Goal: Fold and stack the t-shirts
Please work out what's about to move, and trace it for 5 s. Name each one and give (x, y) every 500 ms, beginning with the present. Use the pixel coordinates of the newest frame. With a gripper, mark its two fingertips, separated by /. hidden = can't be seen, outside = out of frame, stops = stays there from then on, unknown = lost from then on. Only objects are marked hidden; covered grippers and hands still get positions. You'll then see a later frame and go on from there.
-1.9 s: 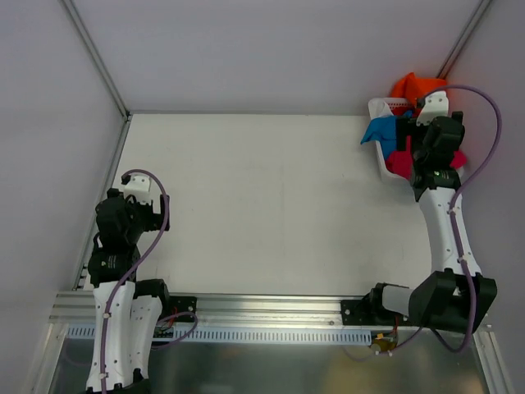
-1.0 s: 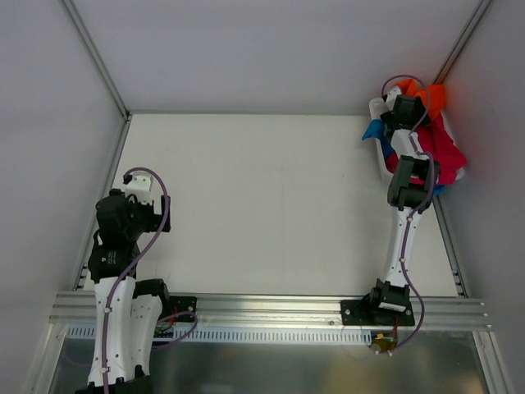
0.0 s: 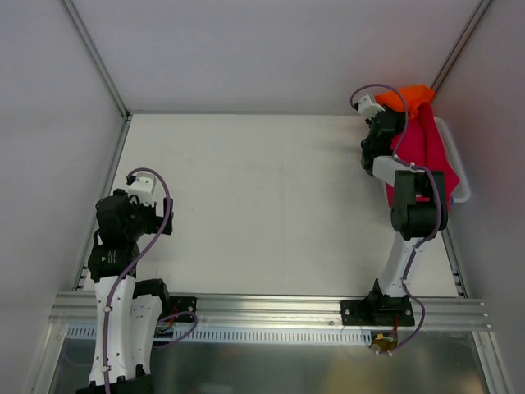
orange t-shirt: (407, 102) (406, 91) (426, 100) (472, 49) (451, 82) (413, 112) (404, 126) (404, 131) (407, 129) (337, 164) (218, 221)
blue t-shirt: (427, 176) hidden (409, 131) hidden hidden (464, 109) (444, 139) (436, 152) (439, 152) (438, 153) (435, 155)
crimson-pink t-shirt: (420, 158) (405, 162) (422, 159) (468, 107) (466, 129) (458, 143) (446, 159) (441, 166) stops
robot's right gripper: (403, 115)/(405, 114) (410, 89)/(412, 88) (463, 111)/(464, 109) (522, 37)/(523, 36) outside (516, 72)/outside (427, 106)/(463, 93) (374, 130)/(399, 127) (387, 125)/(387, 125) (361, 119)/(361, 119) (247, 186)/(257, 155)

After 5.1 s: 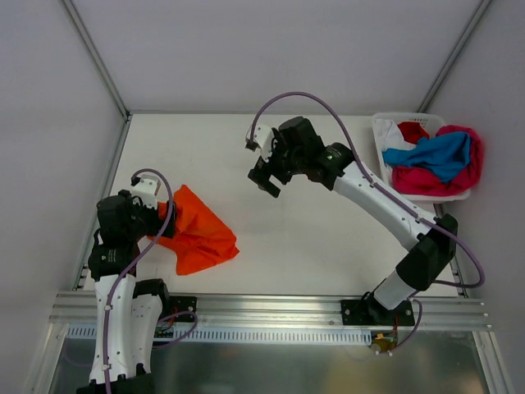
orange t-shirt: (195, 232) (194, 233) (192, 234) (191, 235) (191, 234) (190, 232) (180, 171) (208, 176) (244, 176) (256, 133) (170, 77)
robot's left gripper: (146, 208)/(176, 216) (147, 210)/(175, 224) (155, 207)/(164, 212) (145, 193)/(171, 208) (158, 203)/(182, 216) (175, 197)/(176, 198) (158, 123)/(159, 124) (203, 110)/(204, 111) (271, 143)/(272, 144) (218, 50)/(219, 51) (194, 35)/(195, 37)
robot's right gripper: (261, 185)/(274, 158) (306, 174)/(325, 152) (309, 173)/(329, 151) (311, 177)/(331, 155) (313, 177)/(333, 156) (316, 181)/(336, 159) (308, 188)/(327, 164) (312, 186)/(330, 162) (363, 156)/(393, 144) (351, 168)/(379, 152) (348, 170)/(375, 153)

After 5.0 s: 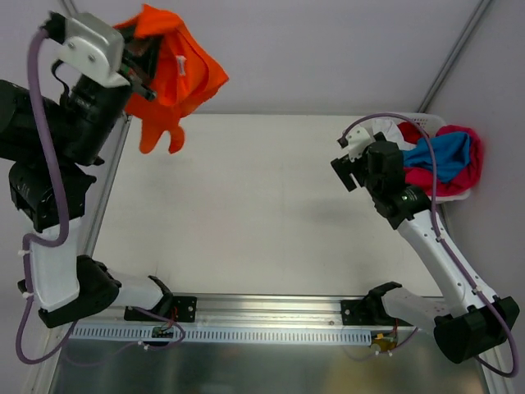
orange t-shirt: (170, 76) (279, 202) (271, 200) (265, 201) (263, 205) (262, 207) (262, 207) (260, 207) (260, 208) (275, 202) (301, 187)
robot's left gripper: (175, 21)/(177, 22) (280, 121)/(281, 122) (263, 124)/(264, 125) (211, 102)/(237, 132) (226, 196)/(233, 225) (238, 197)/(244, 225) (203, 172)/(220, 195) (140, 164)/(169, 175) (136, 170)/(166, 181) (150, 175)/(178, 189) (186, 178)/(208, 200)
robot's right gripper: (348, 170)/(376, 153) (348, 175)/(374, 158) (347, 175)/(374, 158) (334, 187)/(357, 167) (312, 209)/(324, 185) (320, 204)/(334, 181) (306, 229)/(312, 205) (307, 232)/(310, 209) (309, 203)/(310, 201) (319, 166)/(319, 166) (333, 111)/(333, 111)

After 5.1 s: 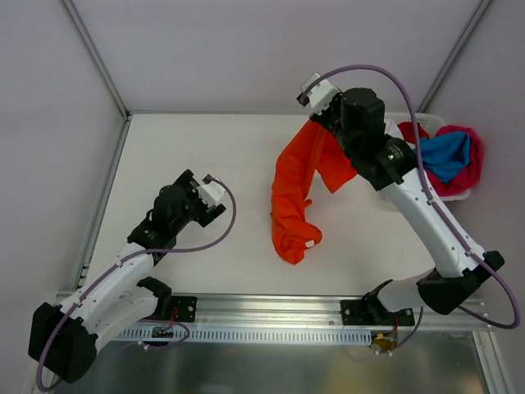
orange t-shirt: (304, 185) (321, 168) (325, 157) (291, 192) (295, 140) (359, 125) (316, 176) (218, 172) (223, 163) (248, 177) (264, 185)
robot's left gripper: (191, 180)/(213, 203) (217, 191)/(234, 216) (232, 194)/(246, 221) (228, 187)/(244, 214) (215, 180)/(233, 203) (190, 169)/(213, 189) (110, 158)/(144, 161) (103, 171)/(137, 172) (110, 172)/(144, 174) (135, 170)/(167, 181) (221, 214)/(228, 240)
robot's right gripper: (336, 103)/(337, 102) (362, 61)/(362, 61) (360, 47)/(360, 47) (268, 124)/(268, 124) outside outside (270, 36)/(271, 36) (212, 51)/(212, 50) (308, 90)/(308, 89) (355, 155)/(355, 154) (352, 164)/(352, 164)

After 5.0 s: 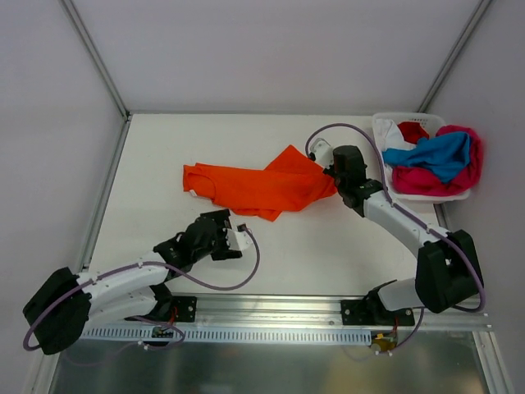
orange t-shirt: (264, 185) (264, 185) (264, 185) (264, 185) (264, 185) (264, 185) (257, 181) (250, 176) (261, 157) (280, 161) (305, 168)
robot's left gripper: (220, 212)/(229, 239) (222, 203)/(222, 205) (186, 139)/(186, 139) (193, 162)/(215, 184) (199, 204)/(214, 229) (212, 198)/(223, 221) (214, 191)/(215, 191) (198, 148)/(199, 149) (162, 119)/(163, 119) (160, 130)/(161, 131) (176, 157)/(177, 158)
robot's right gripper: (352, 163)/(352, 163) (353, 167)/(353, 167) (354, 172)/(355, 172) (354, 176)/(354, 175) (352, 178)/(352, 178) (352, 179)/(352, 179) (352, 178)/(352, 178) (357, 177)/(357, 177) (396, 140)/(397, 140) (441, 122)/(441, 122) (453, 101)/(453, 101)

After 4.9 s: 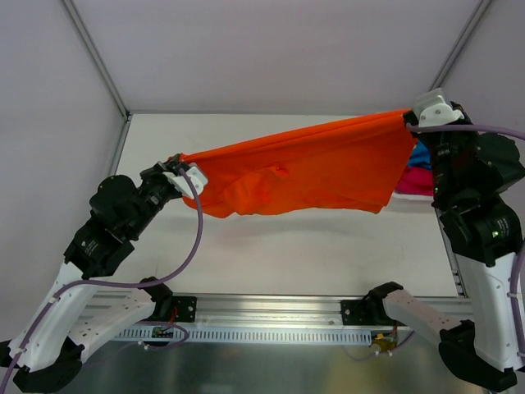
orange t-shirt: (305, 167) (305, 169) (305, 201) (283, 219) (278, 213) (276, 203) stops
robot's left gripper: (176, 154)/(177, 155) (176, 161)/(177, 162) (186, 178)/(187, 179) (195, 197)/(195, 198) (199, 189)/(200, 190) (183, 168)/(199, 187) (221, 171)/(236, 197) (226, 207)/(235, 234) (235, 204)/(243, 228) (237, 211)/(242, 235) (246, 195)/(251, 220)
robot's right gripper: (458, 104)/(458, 104) (459, 112)/(459, 112) (449, 145)/(449, 145) (364, 178)/(364, 178) (353, 161)/(354, 161) (344, 154)/(359, 138) (332, 169)/(349, 155) (325, 203)/(339, 188) stops

